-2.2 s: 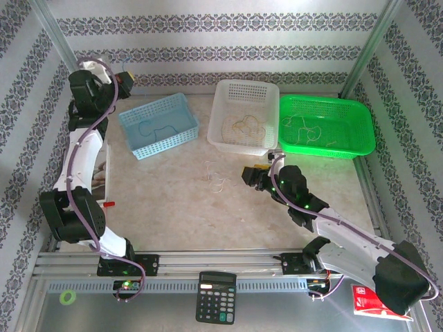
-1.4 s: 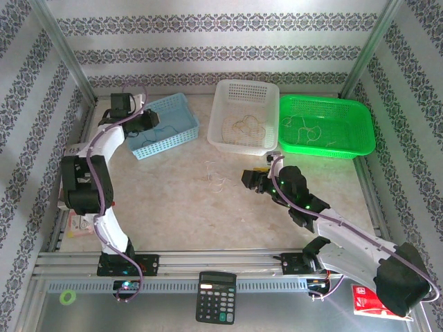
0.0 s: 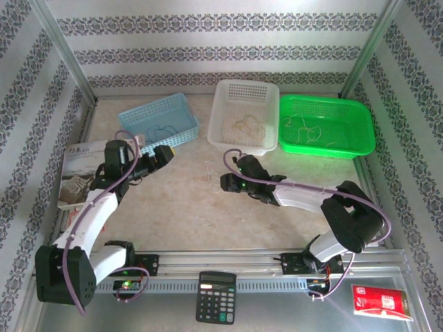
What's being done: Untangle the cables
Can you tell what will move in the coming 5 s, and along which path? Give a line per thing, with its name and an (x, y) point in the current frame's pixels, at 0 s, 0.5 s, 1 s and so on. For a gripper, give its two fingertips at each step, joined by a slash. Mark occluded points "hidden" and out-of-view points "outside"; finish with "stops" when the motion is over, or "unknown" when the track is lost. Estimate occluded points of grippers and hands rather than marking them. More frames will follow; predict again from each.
thin white cable: (215, 178) (215, 178) (216, 178) (218, 179) (221, 177) (226, 173) stops
robot's left gripper: (159, 161)/(174, 152) (163, 161)/(178, 154) (168, 164)/(184, 157) (171, 165)/(187, 158) (189, 164)/(205, 165) (203, 165)/(216, 168) (210, 161)/(220, 164) (218, 161)/(223, 164) (221, 162)/(223, 164) (223, 162)/(223, 162) (212, 170)/(212, 170)
robot's right gripper: (224, 180)/(236, 179) (230, 183)/(242, 182) (236, 185)/(240, 185) (239, 176)/(239, 176) (234, 164)/(234, 164) (233, 161)/(233, 161) (231, 163)/(231, 163) (230, 164)/(230, 164) (230, 164)/(230, 164) (230, 163)/(230, 163) (251, 142)/(251, 142)

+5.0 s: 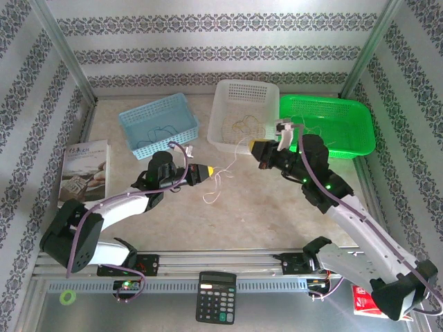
thin white cable: (224, 173) (246, 150) (263, 148) (257, 141) (308, 107) (311, 76) (280, 82) (315, 92) (306, 114) (302, 122) (302, 125)
robot's left gripper: (213, 170)/(213, 170) (183, 174)/(183, 174) (162, 176)/(162, 176) (167, 173)/(167, 173) (162, 158)/(177, 155) (160, 154)/(178, 150) stops
robot's right gripper: (250, 143)/(250, 143) (299, 121)/(300, 121) (320, 119)/(320, 119) (305, 109)/(305, 109) (303, 42)/(304, 42) outside outside (333, 8)/(333, 8) (308, 84)/(308, 84) (308, 85)/(319, 90) (290, 72)/(308, 76)

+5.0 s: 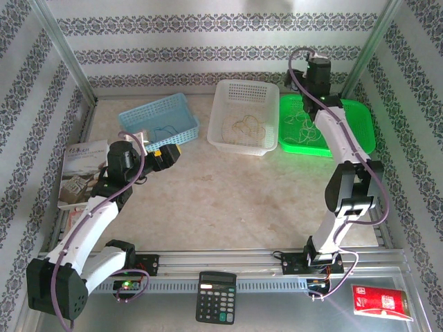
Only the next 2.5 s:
robot's left gripper: (161, 152)/(179, 148) (150, 147)/(170, 144) (120, 151)/(147, 150) (131, 161)/(155, 162) (132, 153)/(156, 154) (133, 153)/(156, 154)
robot's right gripper: (292, 74)/(310, 79) (256, 95)/(278, 92) (284, 153)/(309, 154) (290, 152)/(315, 154) (290, 149)/(313, 150) (288, 149)/(311, 150)

